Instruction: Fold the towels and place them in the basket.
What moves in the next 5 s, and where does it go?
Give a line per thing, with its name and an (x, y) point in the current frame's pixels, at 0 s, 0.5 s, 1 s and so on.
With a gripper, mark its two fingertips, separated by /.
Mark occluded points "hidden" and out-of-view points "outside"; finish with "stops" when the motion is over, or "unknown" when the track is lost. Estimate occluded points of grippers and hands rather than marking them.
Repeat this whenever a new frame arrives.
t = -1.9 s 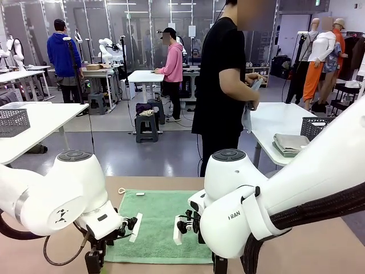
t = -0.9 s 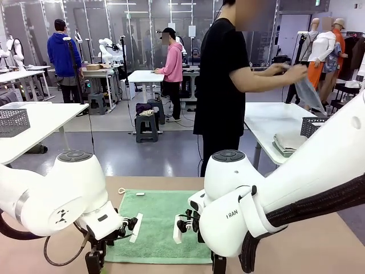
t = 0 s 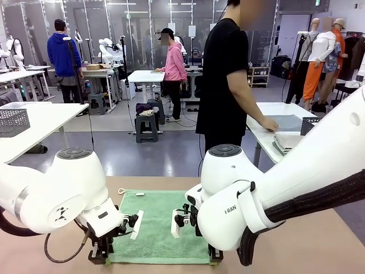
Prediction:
green towel: (161, 227) (161, 227) (161, 227) (161, 227) (161, 227) (161, 227) (161, 227) (162, 221) (162, 215) (163, 211) (163, 210)
robot's left gripper: (107, 262)/(109, 256) (109, 255)/(110, 254) (110, 255)/(110, 254) (110, 255)/(110, 254) (110, 255)/(110, 254) (110, 255)/(110, 254) (110, 255)/(110, 254) (110, 247)/(111, 246) (111, 220)/(111, 219) (111, 221)/(111, 220) (114, 211)/(114, 210)
robot's right gripper: (212, 261)/(212, 262) (211, 255)/(211, 256) (211, 258)/(211, 261) (211, 258)/(211, 268) (211, 258)/(211, 266) (210, 260)/(210, 261) (210, 259)/(210, 260) (210, 254)/(210, 255) (214, 226)/(214, 227) (214, 226)/(214, 227) (212, 213)/(212, 214)

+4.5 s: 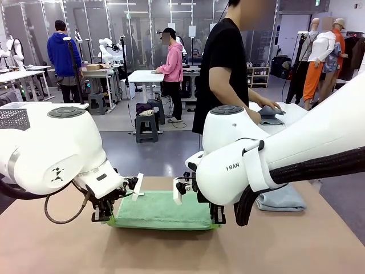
green towel: (163, 211) (163, 210) (164, 210) (165, 205) stops
robot's left gripper: (111, 221)/(111, 220) (114, 211)/(114, 210) (120, 200)/(121, 199) (128, 189)/(128, 188) (127, 186)/(127, 186) (128, 188)/(128, 187) (128, 189)/(128, 188) (128, 191)/(129, 185) (122, 181)/(122, 172) (99, 172)/(102, 163) (78, 178)/(84, 164)
robot's right gripper: (214, 226)/(214, 227) (212, 213)/(212, 214) (207, 199)/(207, 200) (205, 188)/(205, 189) (207, 182)/(207, 183) (205, 183)/(205, 183) (204, 187)/(204, 187) (202, 187)/(202, 190) (205, 175)/(205, 182) (214, 177)/(210, 184) (216, 185)/(208, 190)

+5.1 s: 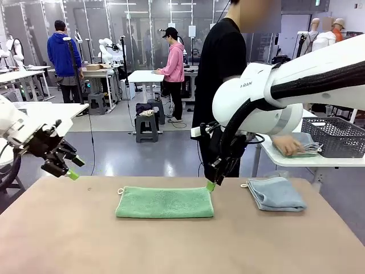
robot's left gripper: (74, 179)/(82, 163) (64, 180)/(74, 165) stops
robot's right gripper: (217, 184)/(209, 189) (217, 186)/(205, 190) (222, 200)/(197, 196) (227, 202)/(200, 195) (226, 203)/(199, 195) (220, 202)/(195, 197) (221, 201)/(197, 197) (221, 202)/(198, 198) (218, 202)/(198, 199) (214, 203)/(200, 200) (207, 202)/(204, 201)

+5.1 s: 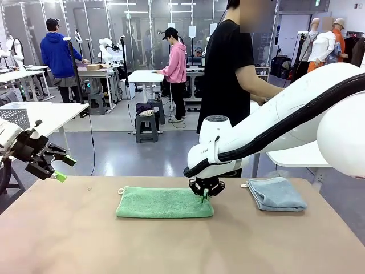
green towel: (165, 203) (167, 203) (190, 201) (189, 201) (179, 199) (169, 199) stops
robot's right gripper: (205, 202)/(204, 201) (207, 201)/(206, 201) (228, 200)/(226, 200) (225, 188)/(224, 188) (193, 178)/(192, 178) (163, 183)/(162, 183) (156, 187)/(150, 186) (161, 186)/(144, 185) (175, 182)/(154, 179) (201, 190)/(180, 183) (208, 194)/(187, 186)

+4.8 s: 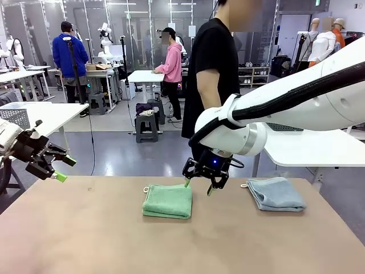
green towel: (168, 201) (168, 201) (168, 201) (168, 201) (168, 201) (168, 201) (168, 201) (168, 201) (168, 201) (170, 201) (206, 191)
robot's right gripper: (207, 194)/(186, 185) (208, 194)/(187, 185) (208, 194)/(187, 185) (205, 194)/(185, 186) (200, 199)/(180, 192) (198, 203)/(179, 197) (194, 202)/(183, 199) (187, 200)/(186, 200) (187, 200)/(186, 199) (187, 200)/(186, 199) (218, 180)/(217, 180)

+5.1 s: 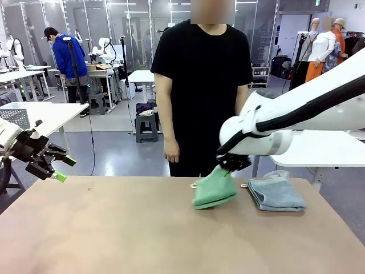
green towel: (215, 189) (244, 181) (260, 174) (263, 170) (265, 171) (268, 174) (271, 177) (273, 180) (275, 182) (278, 187) (279, 190)
robot's right gripper: (226, 175)/(225, 175) (251, 162)/(250, 162) (265, 155)/(264, 155) (267, 150)/(266, 150) (267, 151)/(266, 151) (269, 159)/(268, 159) (281, 163)/(280, 163) (288, 170)/(287, 169) (294, 173)/(286, 170) (305, 157)/(290, 155) (336, 112)/(314, 111)

